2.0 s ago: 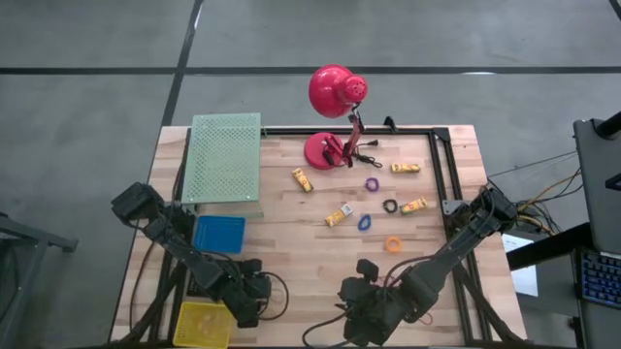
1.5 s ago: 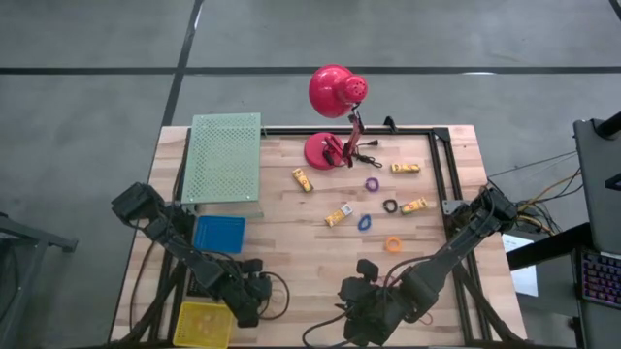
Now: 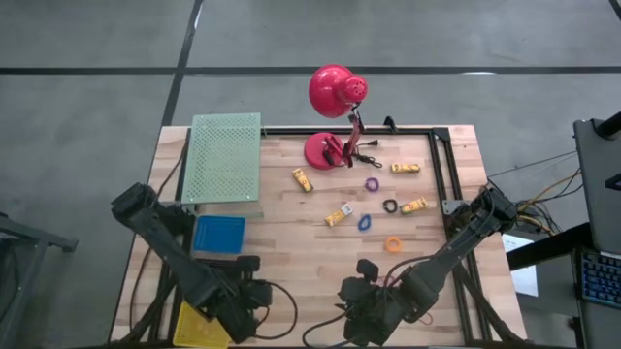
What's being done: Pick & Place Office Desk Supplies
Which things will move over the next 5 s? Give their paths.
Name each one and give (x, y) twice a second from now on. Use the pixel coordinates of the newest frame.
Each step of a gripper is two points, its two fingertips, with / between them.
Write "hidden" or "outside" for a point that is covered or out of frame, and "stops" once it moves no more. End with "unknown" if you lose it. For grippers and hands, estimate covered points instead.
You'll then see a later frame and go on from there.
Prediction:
robot's left gripper: (264, 293)/(264, 293) (220, 308)/(220, 309) (200, 317)/(200, 318) (205, 323)/(205, 323) (206, 321)/(206, 321) (207, 320)/(207, 326) (209, 320)/(208, 327) (236, 296)/(235, 304) (264, 259)/(262, 268) (270, 218)/(268, 226) (251, 217)/(248, 225)

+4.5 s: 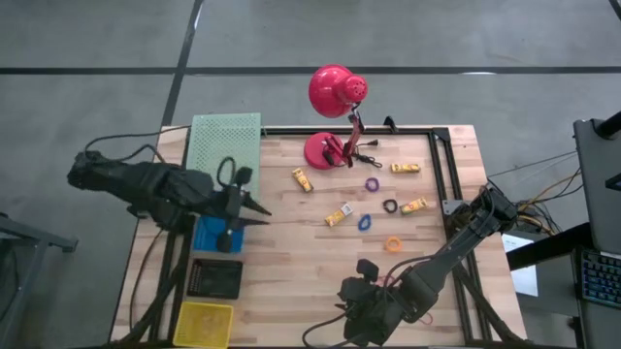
robot's left gripper: (270, 218)/(268, 226) (251, 217)/(248, 225) stops
robot's right gripper: (336, 305)/(338, 296) (337, 305)/(338, 296) (328, 312)/(329, 303) (331, 319)/(334, 312) (361, 317)/(368, 313) (388, 312)/(396, 310) (382, 314)/(394, 311) (383, 311)/(393, 309) (385, 313)/(386, 313) (377, 312)/(377, 312) (349, 293)/(349, 293)

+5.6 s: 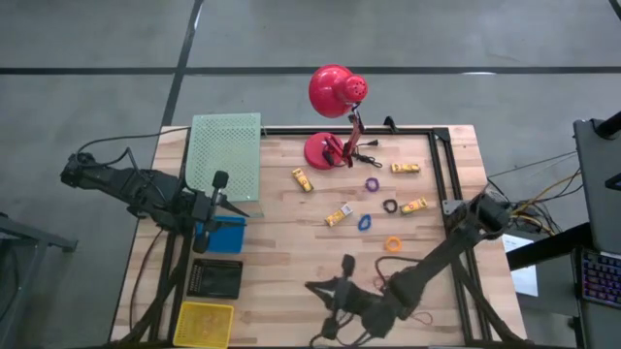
yellow rubber band: (306, 284) (273, 302) (252, 302) (249, 306) (249, 310) stops
robot's right gripper: (305, 284)/(305, 284) (271, 304)/(271, 304) (249, 302)/(249, 302) (247, 311)/(247, 311) (249, 314)/(249, 314) (250, 313)/(250, 311) (249, 317)/(250, 308) (250, 317)/(252, 308) (266, 323)/(268, 315) (291, 299)/(291, 290) (361, 265)/(360, 255)

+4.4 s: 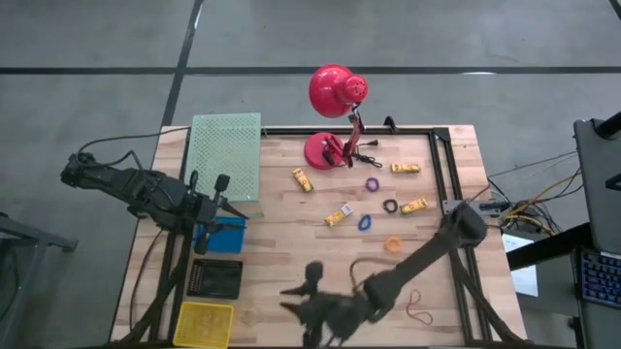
robot's left gripper: (250, 220)/(247, 227) (250, 220)/(247, 227) (250, 220)/(247, 227) (250, 220)/(247, 227) (250, 220)/(247, 227) (248, 243)/(245, 250) (253, 278)/(251, 286) (254, 288)/(253, 295) (256, 294)/(256, 301) (259, 292)/(257, 309) (256, 295)/(252, 315)
robot's right gripper: (282, 304)/(283, 294) (350, 276)/(349, 266) (385, 241)/(384, 233) (380, 246)/(379, 238) (377, 250)/(376, 242) stops

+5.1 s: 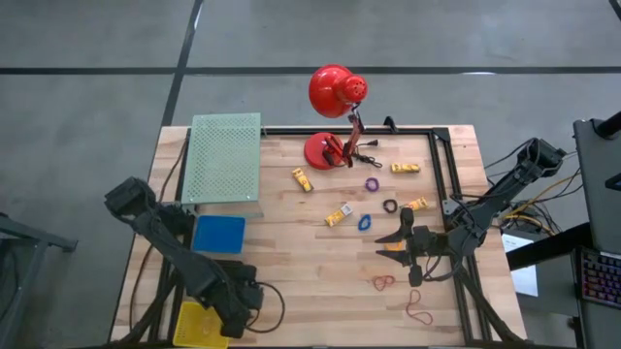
robot's left gripper: (257, 297)/(252, 316) (257, 295)/(253, 311) (256, 299)/(254, 305) (256, 301)/(256, 301) (261, 300)/(261, 300) (261, 299)/(261, 299) (237, 299)/(237, 299) (206, 307)/(206, 307) (196, 313)/(196, 313) (199, 313)/(199, 313) (206, 323)/(206, 324)

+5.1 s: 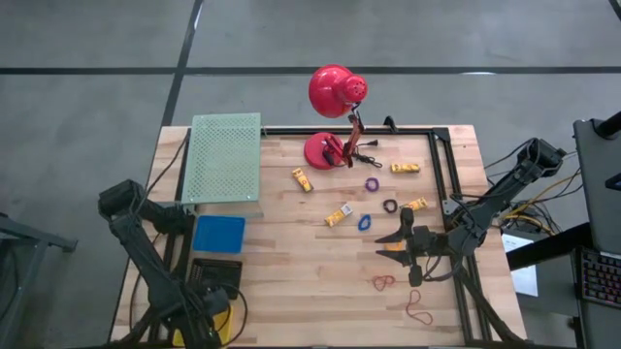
robot's left gripper: (206, 322)/(206, 323) (207, 317)/(208, 321) (207, 315)/(211, 326) (207, 310)/(212, 328) (210, 305)/(214, 324) (216, 320)/(218, 338) (218, 320)/(219, 339) (236, 305)/(236, 324) (275, 281)/(266, 301) (287, 235)/(280, 255) (253, 219)/(245, 239)

